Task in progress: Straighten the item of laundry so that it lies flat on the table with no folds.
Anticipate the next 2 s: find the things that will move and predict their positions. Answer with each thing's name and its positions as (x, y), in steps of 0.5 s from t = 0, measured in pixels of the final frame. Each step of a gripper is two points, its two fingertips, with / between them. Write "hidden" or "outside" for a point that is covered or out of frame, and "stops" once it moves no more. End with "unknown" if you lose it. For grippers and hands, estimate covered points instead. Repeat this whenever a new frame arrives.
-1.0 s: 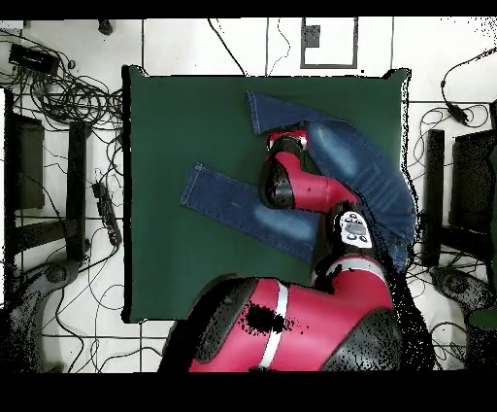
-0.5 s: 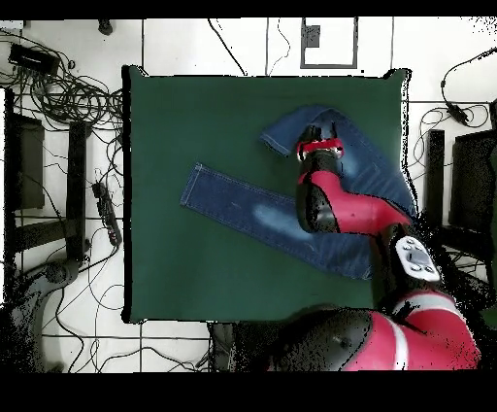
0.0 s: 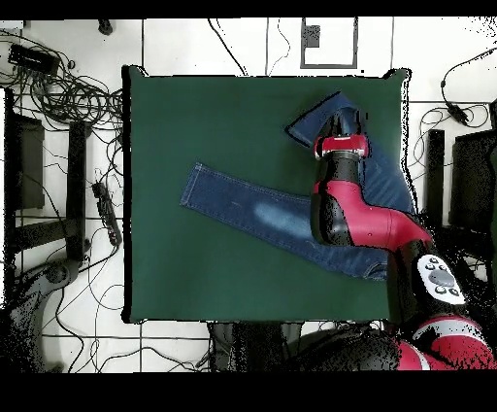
gripper: (340, 110)/(359, 109) (339, 102)/(359, 101) (335, 100)/(355, 99) (321, 120)/(339, 118) (311, 149)/(327, 147)

